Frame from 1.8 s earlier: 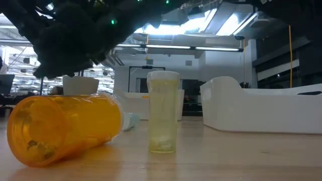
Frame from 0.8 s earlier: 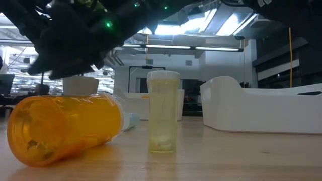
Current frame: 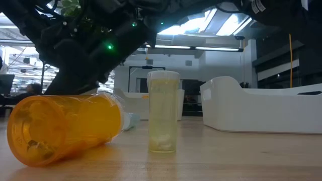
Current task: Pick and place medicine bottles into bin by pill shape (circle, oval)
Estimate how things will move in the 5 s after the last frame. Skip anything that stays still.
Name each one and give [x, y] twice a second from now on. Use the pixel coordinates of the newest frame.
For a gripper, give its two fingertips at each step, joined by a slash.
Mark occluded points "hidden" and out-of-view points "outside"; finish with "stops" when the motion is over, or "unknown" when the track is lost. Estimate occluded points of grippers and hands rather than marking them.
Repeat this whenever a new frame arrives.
small orange pill bottle: hidden hidden hidden hidden [63, 85] [139, 31] [190, 32] [205, 56] [183, 45] [160, 35] [149, 32]
robot's left gripper: [76, 74]/[81, 69] [76, 73]/[81, 69] [76, 73]/[81, 69] [76, 73]/[81, 69] [76, 74]/[80, 70] [76, 74]/[80, 69] [76, 74]/[81, 69] [84, 68]/[89, 61] [86, 66]/[91, 59] [115, 43]/[113, 29] [122, 41]/[119, 27]
robot's right gripper: [45, 97]/[62, 97] [45, 112]/[61, 108] [44, 111]/[60, 108] [48, 110]/[58, 109] [48, 83]/[58, 86] [142, 32]/[147, 32] [198, 42]/[204, 37] [190, 61]/[197, 62] outside/[167, 11] [154, 19]/[154, 29] [144, 31]/[146, 41]

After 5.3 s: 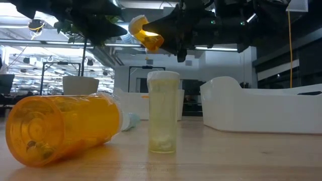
small orange pill bottle: [146, 33] [146, 35] [138, 37] [138, 40] [137, 43] [137, 44] [138, 44] [138, 46] [139, 51] [137, 61] [134, 79]
robot's left gripper: [127, 34]/[123, 15] [135, 42]/[133, 25] [135, 41]/[133, 22] [134, 45]/[131, 27] [133, 44]/[131, 31] [133, 45]/[132, 34] [134, 44]/[132, 33] [134, 44]/[132, 34] [133, 49]/[133, 39] [136, 46]/[140, 39] [130, 76]/[136, 73]
robot's right gripper: [143, 29]/[145, 40] [143, 31]/[144, 42] [135, 34]/[137, 44] [134, 39]/[137, 48] [134, 39]/[137, 48] [134, 40]/[137, 49] [133, 39]/[138, 51] [135, 35]/[141, 50] [167, 23]/[172, 41] [215, 7]/[214, 30] [243, 23]/[238, 42]

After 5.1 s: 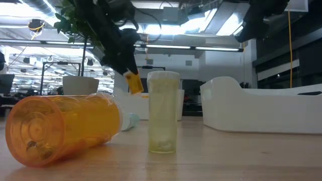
small orange pill bottle: [133, 81] [136, 87] [134, 94] [134, 97] [134, 101] [134, 102] hidden hidden hidden hidden hidden
robot's left gripper: [130, 78]/[137, 75] [134, 83]/[141, 82] [131, 91]/[138, 90] [130, 92]/[137, 91] [127, 92]/[136, 91] [128, 92]/[137, 91] [145, 66]/[153, 54] [111, 45]/[110, 22] [66, 49]/[69, 54] [68, 53]/[71, 61] [64, 60]/[67, 69]
robot's right gripper: [243, 23]/[238, 43] [244, 24]/[238, 43] [244, 24]/[238, 43] [244, 24]/[238, 43] [244, 24]/[238, 43] [244, 24]/[238, 43] [245, 25]/[239, 44] [239, 24]/[234, 42] outside/[196, 18] outside/[128, 0] outside

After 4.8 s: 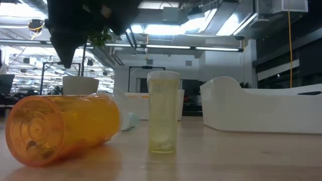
large orange pill bottle: [65, 127] [74, 126] [143, 121] [156, 122] [170, 123] [184, 124] [168, 119] [156, 115] stops
yellow pill bottle: [163, 112] [176, 113] [271, 126] [280, 129] [289, 133] [298, 137] stops
light blue pill bottle: [126, 121] [126, 121] hidden hidden hidden [126, 121] [121, 121] [117, 120] stops
robot's left gripper: [65, 59]/[67, 68] [64, 60]/[67, 69] [65, 60]/[68, 69] [65, 60]/[68, 69] [65, 60]/[68, 69] [66, 61]/[69, 70] [66, 61]/[70, 70] [66, 61]/[70, 70] [67, 61]/[71, 70] [74, 65]/[77, 73] [134, 62]/[132, 54]
robot's right gripper: outside outside/[20, 32] [52, 95]/[64, 110] [127, 97]/[125, 103] [147, 87]/[146, 83] [169, 106]/[171, 102] [156, 111]/[157, 104] [148, 94]/[150, 88] [188, 10]/[191, 6] [258, 21]/[264, 25] outside

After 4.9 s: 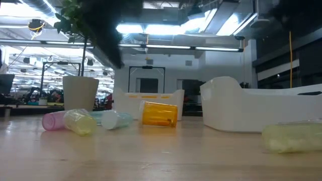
large orange pill bottle: [158, 114] [158, 114] [158, 114] [158, 114] [158, 114] [160, 115] [161, 115] [162, 112] [155, 96] [154, 61] [148, 60]
robot's left gripper: [122, 67]/[121, 60] [136, 89]/[137, 86] [134, 101]/[135, 99] [139, 97]/[140, 95] [143, 113]/[144, 113] [150, 119]/[148, 124] [155, 114]/[155, 117] [155, 114]/[155, 116] [151, 95]/[151, 95] [149, 61]/[151, 60] [142, 61]/[145, 58]
robot's right gripper: outside/[266, 11] outside outside outside outside outside outside outside outside outside outside/[284, 2]

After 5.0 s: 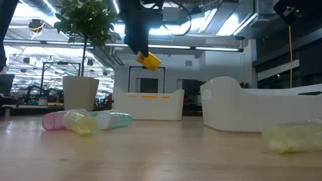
large orange pill bottle: [148, 60] [94, 59] [53, 76] [12, 94] [3, 102] stops
robot's left gripper: [142, 61]/[145, 58] [88, 58]/[88, 54] [19, 83]/[9, 80] [1, 89]/outside outside [10, 94]/outside [34, 62]/[24, 57] [26, 25]/[3, 9] outside outside outside
robot's right gripper: outside/[284, 2] outside/[283, 2] outside/[279, 4] outside/[278, 4] outside/[277, 4] outside/[277, 4] outside/[277, 4] outside/[277, 5] outside/[272, 0] outside/[265, 1] outside/[265, 2]

